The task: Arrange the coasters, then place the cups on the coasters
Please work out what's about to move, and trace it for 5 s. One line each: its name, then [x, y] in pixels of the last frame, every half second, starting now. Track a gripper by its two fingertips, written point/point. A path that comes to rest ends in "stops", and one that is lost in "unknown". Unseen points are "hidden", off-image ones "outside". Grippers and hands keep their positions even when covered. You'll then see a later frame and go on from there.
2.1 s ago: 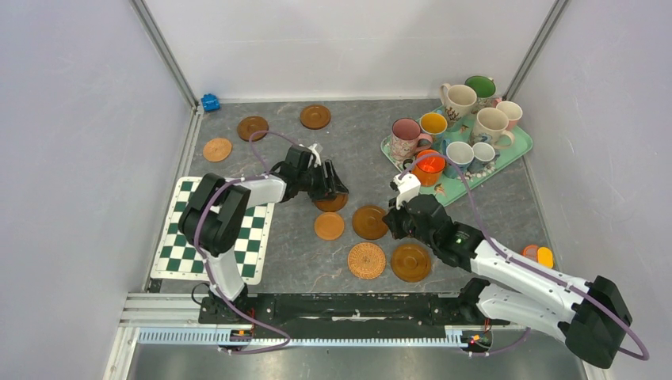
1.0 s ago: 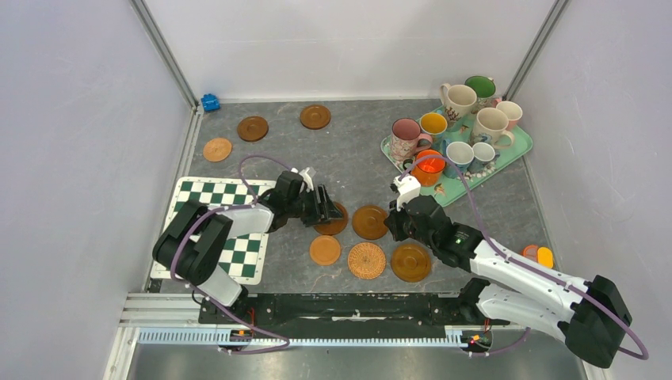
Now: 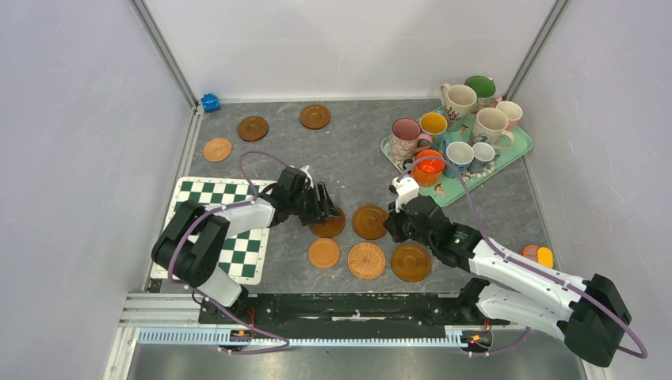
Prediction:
brown wooden coaster: [315, 117] [315, 117] [315, 117] [315, 117] [315, 117] [315, 117] [316, 120] [320, 130] [331, 156] [328, 169] [330, 177]
robot's left gripper: [324, 220]/[339, 215] [322, 217]/[338, 212] [316, 211]/[333, 205] [278, 149]/[294, 140] [281, 135]/[293, 125] [299, 115]/[307, 106] [314, 119]/[322, 111] [323, 131]/[331, 122] [333, 159]/[343, 152] [329, 172]/[339, 165] [330, 179]/[340, 173]
robot's right gripper: [383, 224]/[383, 224] [383, 224]/[383, 224] [383, 223]/[383, 223] [383, 220]/[383, 220] [381, 220]/[381, 220] [373, 213]/[373, 213] [373, 212]/[373, 212] [375, 210]/[375, 210] [382, 216]/[382, 216] stops

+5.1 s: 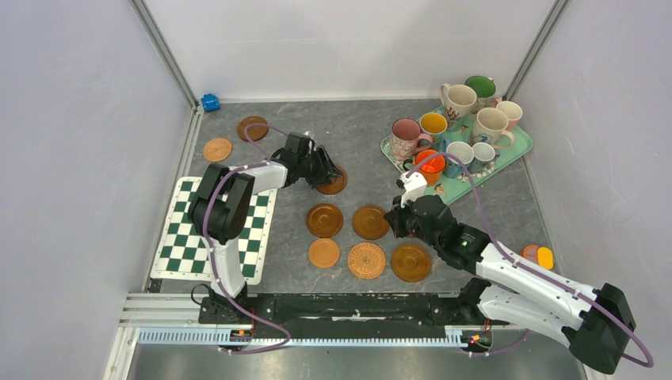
brown wooden coaster: [253, 128] [253, 128] [253, 128] hidden hidden [253, 128] [255, 128] [279, 131] [315, 142] [331, 151] [335, 156]
robot's left gripper: [331, 182]/[342, 176] [330, 186]/[341, 180] [328, 189]/[340, 183] [303, 150]/[314, 143] [269, 131]/[269, 131] [256, 122]/[256, 122] [257, 126]/[257, 126] [278, 129]/[278, 129] [326, 144]/[326, 144] [333, 151]/[333, 151] [338, 157]/[339, 156]

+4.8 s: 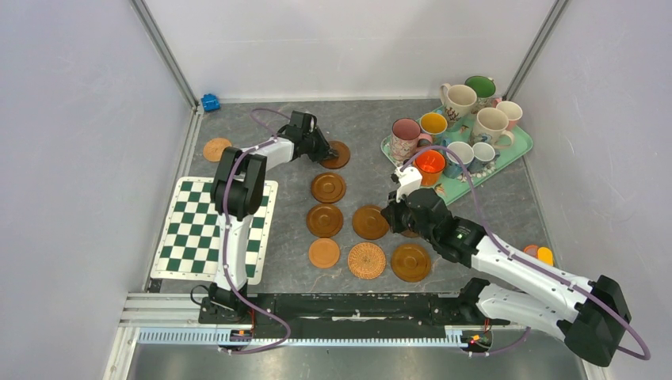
light tan coaster: [217, 149] [217, 149] [217, 149] [217, 149] [217, 149] [223, 147] [237, 143] [282, 133] [318, 127] [334, 125] [337, 126]
robot's left gripper: [337, 156]/[337, 156] [333, 158]/[337, 155] [289, 141]/[294, 137] [229, 145]/[233, 140] [218, 154]/[221, 149] [218, 151]/[220, 146] [238, 147]/[241, 142] [285, 136]/[289, 131] [321, 132]/[325, 126] [335, 130]/[339, 126] [336, 130]/[340, 124]

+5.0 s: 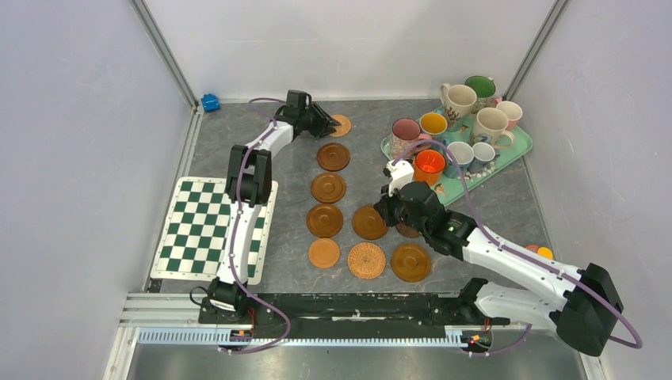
pink patterned mug: [406, 140] [406, 140] [406, 140] [406, 140] [406, 140] [406, 140] [406, 140] [406, 140] [406, 140] [402, 135] [382, 141]
robot's left gripper: [336, 130]/[340, 124] [339, 124]/[345, 117] [318, 139]/[330, 135] [290, 169]/[311, 170] [271, 195]/[296, 195] [261, 203]/[287, 201] stops
robot's right gripper: [374, 206]/[374, 206] [376, 210]/[376, 210] [374, 206]/[393, 199] [376, 204]/[405, 198] [381, 193]/[413, 190] [411, 149]/[428, 147] [394, 130]/[407, 126] [390, 136]/[400, 132] [393, 137]/[396, 135] [388, 132]/[388, 132] [371, 127]/[371, 127]

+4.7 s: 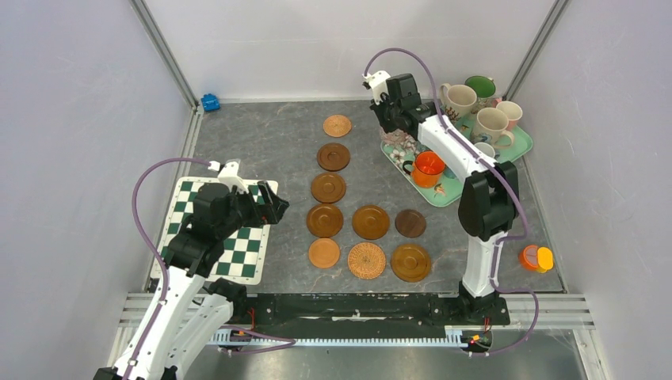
pink patterned mug: [398, 127] [368, 155] [374, 203] [373, 211] stops
robot's right gripper: [383, 122]/[383, 122] [355, 156]/[356, 155] [361, 205]/[362, 205] [362, 213]/[362, 213] [362, 215]/[363, 215] [363, 216]/[363, 216] [359, 218]/[363, 212] [343, 187]/[352, 177] [402, 147]/[413, 143] [413, 164]/[423, 161] [412, 173]/[420, 169]

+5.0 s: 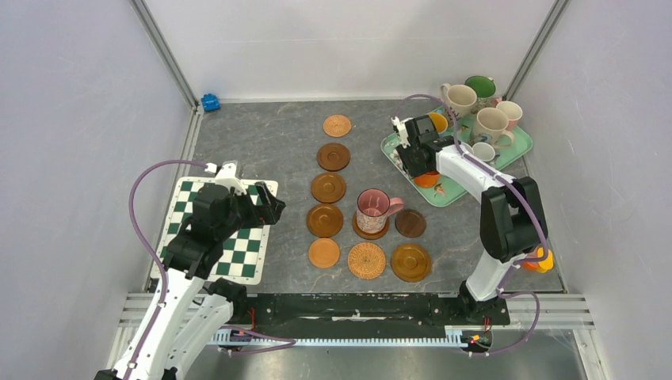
orange mug: [427, 169] [426, 171] [427, 172] [441, 199] [434, 233] [418, 253] [412, 258] stops
robot's right gripper: [412, 174]/[420, 170] [414, 172]/[414, 172] [411, 161]/[411, 161] [427, 189]/[428, 188] [420, 235]/[421, 235] [402, 250]/[403, 249] [396, 253]/[397, 253] stops

